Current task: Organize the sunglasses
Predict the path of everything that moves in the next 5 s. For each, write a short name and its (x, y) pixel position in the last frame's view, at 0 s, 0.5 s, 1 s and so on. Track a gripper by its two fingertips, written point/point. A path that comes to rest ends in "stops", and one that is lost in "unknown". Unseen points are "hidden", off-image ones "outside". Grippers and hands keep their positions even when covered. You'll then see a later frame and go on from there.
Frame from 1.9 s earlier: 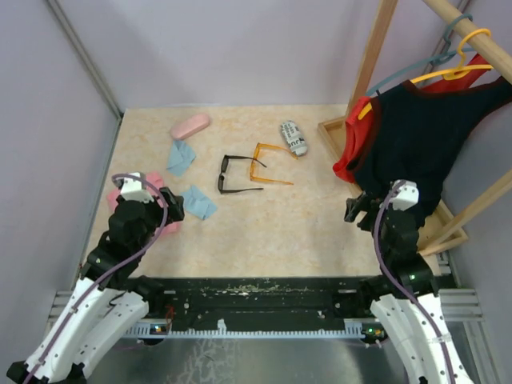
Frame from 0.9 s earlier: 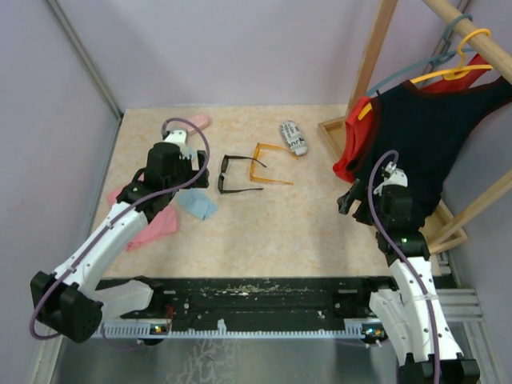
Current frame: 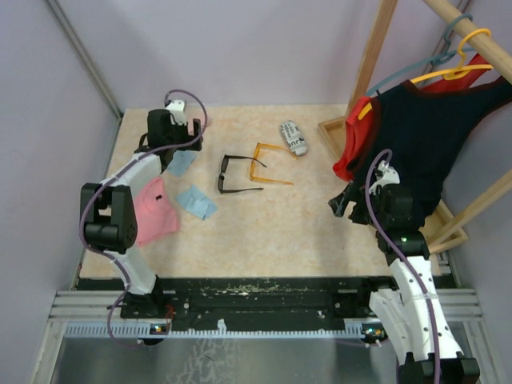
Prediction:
robot's left gripper: (179, 136)/(202, 139) (179, 138)/(201, 141) (172, 121)/(192, 125) (172, 123)/(193, 128) (177, 133)/(197, 138) (189, 102)/(212, 108) (183, 106)/(205, 109) (175, 113)/(196, 115) (182, 123)/(201, 125) (184, 130)/(201, 132) (186, 135)/(201, 137)
robot's right gripper: (331, 201)/(354, 206) (329, 201)/(352, 205) (327, 202)/(350, 207) (326, 203)/(348, 208) (326, 203)/(348, 208) (325, 201)/(347, 205) stops

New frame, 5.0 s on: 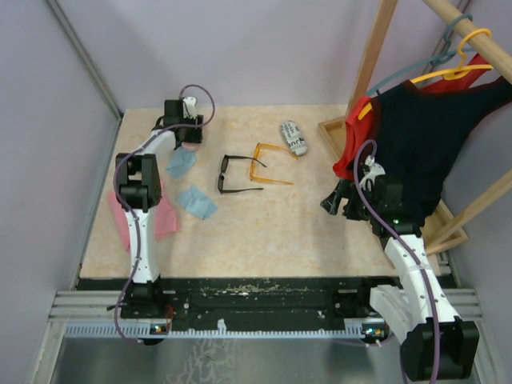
pink glasses case: (193, 133) (228, 141) (265, 190) (277, 239) stops
robot's left gripper: (187, 135)/(202, 137) (210, 125)/(227, 128) (259, 207)/(274, 217) (267, 237)/(280, 249) (268, 236)/(287, 251) (261, 217)/(281, 228) (224, 198)/(249, 202) (201, 204)/(227, 206) (197, 206)/(223, 207) stops
robot's right gripper: (322, 203)/(344, 206) (325, 192)/(345, 196) (326, 198)/(346, 203) (326, 204)/(346, 209) (328, 204)/(348, 210) (335, 206)/(355, 218) (325, 214)/(346, 224) (286, 216)/(309, 228) (272, 223)/(294, 236) (267, 230)/(288, 242) (267, 233)/(287, 244)

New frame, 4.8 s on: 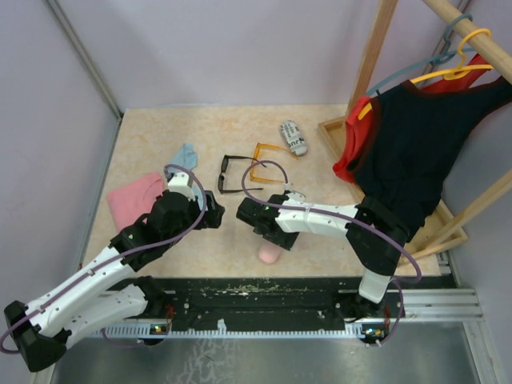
pink glasses case: (276, 241) (276, 241) (278, 237) (274, 212) (262, 202) (250, 210) (246, 210) (244, 208) (244, 202) (246, 182) (247, 174)
robot's left gripper: (196, 207)/(223, 208) (198, 208)/(224, 209) (198, 208)/(224, 210) (196, 199)/(221, 202) (212, 184)/(228, 210) (229, 192)/(232, 233) (239, 189)/(240, 230) (245, 192)/(245, 223) (243, 190)/(244, 215) (236, 167)/(246, 187) (234, 164)/(246, 180)
robot's right gripper: (267, 233)/(286, 243) (268, 235)/(287, 245) (271, 235)/(287, 242) (269, 208)/(285, 208) (251, 217)/(258, 198) (250, 225)/(250, 197) (247, 224)/(247, 197) (244, 223)/(244, 196) (244, 215)/(247, 190) (246, 189)/(257, 170) (248, 186)/(260, 168)

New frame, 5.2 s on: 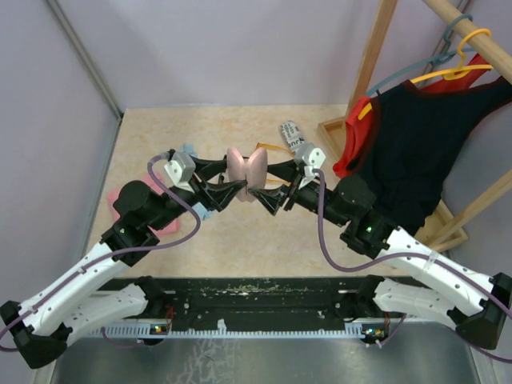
pink glasses case: (247, 174) (249, 174) (250, 178) (264, 204) (267, 216) (272, 222) (271, 227) (269, 231) (267, 236) (265, 245) (264, 246)
robot's left gripper: (233, 163)/(245, 179) (233, 162)/(246, 178) (238, 166)/(252, 180) (253, 198)/(261, 216) (268, 211)/(268, 226) (275, 217)/(275, 228) (276, 226)/(273, 236) (273, 228)/(270, 240) (272, 231)/(269, 247) (268, 246)/(267, 265) (262, 237)/(273, 266)
robot's right gripper: (248, 189)/(261, 168) (256, 191)/(271, 169) (301, 177)/(325, 168) (329, 179)/(353, 175) (326, 184)/(350, 179) (322, 185)/(345, 180) (318, 187)/(341, 180) (314, 190)/(336, 182) (313, 193)/(335, 185) (313, 196)/(335, 188) (298, 198)/(320, 192)

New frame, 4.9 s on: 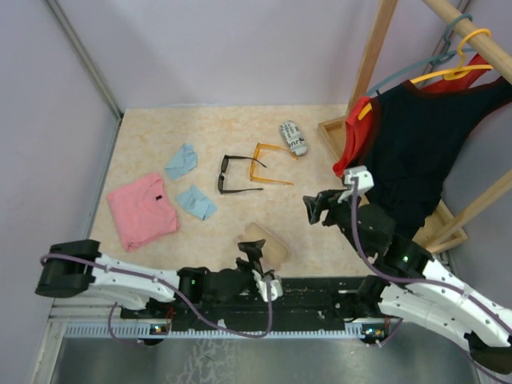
pink glasses case: (264, 246) (264, 246) (264, 246) (264, 246) (265, 244) (265, 243) (262, 238) (259, 227) (258, 218) stops
robot's left gripper: (266, 241)/(273, 269) (231, 203)/(255, 220) (210, 213)/(235, 212) (203, 210)/(227, 206) (197, 210)/(222, 206) (192, 209)/(217, 205) (187, 209)/(213, 204) (180, 209)/(206, 203) (172, 209)/(198, 202) (173, 209)/(199, 202) (184, 209)/(211, 204)
robot's right gripper: (304, 196)/(326, 190) (281, 215)/(300, 210) (270, 228)/(282, 221) (268, 237)/(275, 230) (268, 233)/(273, 227) (269, 236)/(272, 231) (266, 225)/(266, 223) (262, 216)/(262, 214) (259, 209)/(260, 203) (256, 208)/(259, 196) (264, 195)/(274, 184)

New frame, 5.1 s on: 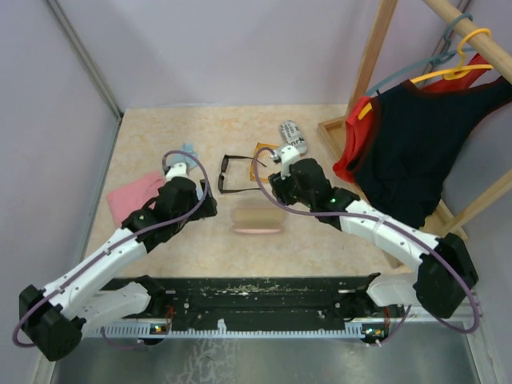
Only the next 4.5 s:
pink glasses case: (258, 220) (258, 220) (258, 220) (258, 219) (258, 212) (259, 205) stops
robot's left gripper: (187, 206)/(214, 202) (207, 211)/(230, 209) (209, 209)/(232, 208) (208, 209)/(231, 208) (206, 208)/(229, 207) (202, 208)/(226, 206) (198, 209)/(223, 206) (189, 208)/(211, 203) (181, 204)/(199, 198) (181, 199)/(195, 194)
robot's right gripper: (274, 191)/(286, 183) (284, 206)/(296, 204) (278, 215)/(288, 213) (281, 212)/(283, 212) (282, 210)/(283, 210) (284, 200)/(285, 200) (277, 198)/(287, 196) (283, 190)/(294, 188) (290, 205)/(300, 203) (292, 212)/(301, 209)

